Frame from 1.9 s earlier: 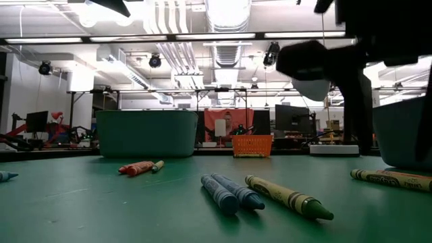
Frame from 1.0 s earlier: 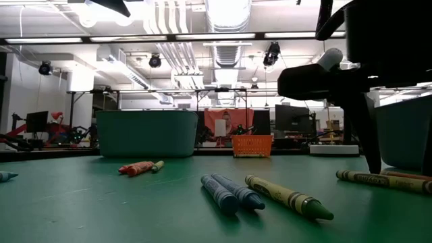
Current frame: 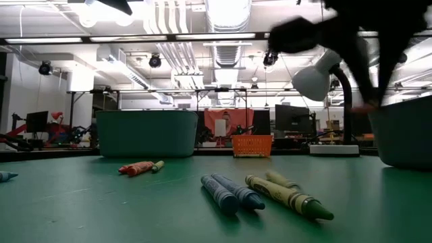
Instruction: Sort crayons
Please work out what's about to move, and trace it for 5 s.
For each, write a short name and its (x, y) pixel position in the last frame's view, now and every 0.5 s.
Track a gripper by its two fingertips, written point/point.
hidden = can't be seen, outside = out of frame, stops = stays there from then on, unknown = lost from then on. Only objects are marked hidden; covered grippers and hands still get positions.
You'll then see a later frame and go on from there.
red crayon: (364, 109) (297, 95) (229, 81) (162, 67) (161, 70) hidden hidden hidden hidden hidden hidden
robot's left gripper: (130, 13)/(131, 14) outside outside outside outside outside outside (178, 9)/(179, 8) (227, 57)/(227, 58) (245, 107)/(245, 108) (237, 136)/(238, 137)
robot's right gripper: (378, 110)/(378, 110) (246, 73)/(246, 73) (167, 59)/(167, 59) (163, 70)/(163, 70) (161, 73)/(162, 74) (159, 60)/(163, 64) outside outside outside (286, 49)/(285, 50) (274, 81)/(275, 81)

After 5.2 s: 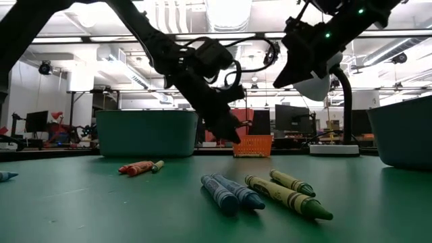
robot's left gripper: (236, 139)/(237, 140) (229, 144)/(230, 146) (231, 143)/(234, 146) (239, 132)/(239, 132) (239, 142)/(239, 142) (233, 149)/(233, 149) (232, 152)/(232, 152) (237, 155)/(237, 155) (237, 133)/(237, 133) (214, 62)/(214, 62) (196, 37)/(196, 37)
robot's right gripper: (275, 86)/(276, 87) (275, 91)/(276, 92) (275, 93)/(276, 93) (275, 93)/(277, 93) (276, 94)/(277, 94) (277, 94)/(278, 94) (277, 95)/(279, 95) (278, 95)/(279, 95) (275, 96)/(276, 97) (265, 109)/(267, 109) (261, 138)/(263, 138)

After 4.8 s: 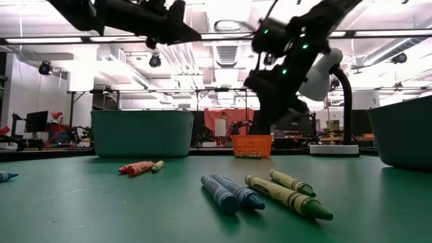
green crayon: (248, 157) (248, 157) (248, 157) (248, 157) (250, 150) (294, 95) (408, 62) hidden hidden hidden hidden
robot's right gripper: (259, 128)/(260, 129) (254, 144)/(257, 144) (254, 155)/(262, 153) (253, 159)/(257, 158) (258, 150)/(258, 150) (298, 96)/(298, 97) outside outside outside/(431, 84) (378, 40)/(374, 51) (373, 48)/(369, 56)

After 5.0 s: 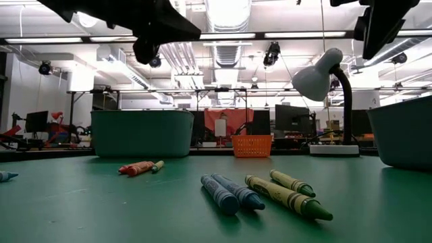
red crayon: (131, 167) (131, 167) (131, 167) (131, 167) (131, 167) (131, 167) (131, 167) (128, 168) (112, 168) (120, 138) (132, 99)
red crayon: (140, 169) (140, 169) (140, 169) (140, 169) (140, 169) (140, 169) (140, 169) (142, 169) (149, 169) stops
green crayon: (158, 166) (158, 166) (158, 166) (158, 166) (158, 166) (158, 166) (158, 166) (159, 166) (167, 166) (189, 166) (210, 166)
robot's left gripper: (198, 34)/(198, 34) (189, 40)/(189, 40) (173, 13)/(173, 13) (155, 40)/(155, 40) (124, 101)/(124, 101) (133, 128)/(136, 128) (130, 148)/(144, 146) (127, 160)/(141, 160) (123, 163)/(135, 163) (123, 166)/(124, 166) (135, 131)/(136, 131)
robot's right gripper: (373, 48)/(369, 56) (362, 61)/(359, 67) (368, 72)/(363, 77) (359, 76)/(355, 79) (357, 75)/(352, 78) (356, 74)/(352, 78) (356, 74)/(352, 78) (355, 74)/(351, 78) (354, 74)/(350, 77) (353, 73)/(349, 77) (326, 62)/(322, 66)

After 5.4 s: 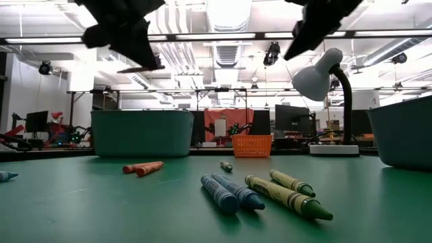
red crayon: (141, 69) (142, 92) hidden hidden hidden hidden hidden hidden hidden hidden hidden
robot's left gripper: (153, 69)/(153, 69) (147, 85)/(147, 85) (135, 118)/(135, 118) (135, 121)/(136, 121) (147, 108)/(150, 108) (176, 65)/(178, 64) (174, 16)/(174, 13) outside (169, 4)/outside (172, 3)/outside (175, 4)/outside
robot's right gripper: (289, 56)/(287, 59) (266, 50)/(266, 52) (265, 63)/(265, 65) (263, 69)/(265, 72) (258, 88)/(262, 91) (250, 86)/(254, 93) (243, 111)/(249, 115) (223, 137)/(231, 140) (223, 153)/(231, 154) (219, 170)/(227, 170) (221, 173)/(227, 173)

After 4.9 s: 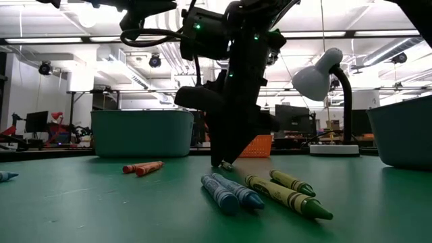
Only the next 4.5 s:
green crayon: (226, 165) (244, 165) (280, 94) (386, 54) hidden hidden hidden hidden hidden hidden
robot's left gripper: (175, 5)/outside (175, 3)/outside outside outside outside (182, 6)/(182, 1) (181, 4)/outside (187, 20)/(188, 13) (188, 70)/(190, 65) (154, 122)/(156, 122)
robot's right gripper: (220, 173)/(228, 173) (224, 170)/(224, 170) (257, 101)/(257, 101) (348, 66)/(348, 66) outside (431, 135)/outside (422, 120)/(426, 122) (369, 55)/(371, 61) (321, 11)/(322, 17) (313, 13)/(313, 18)

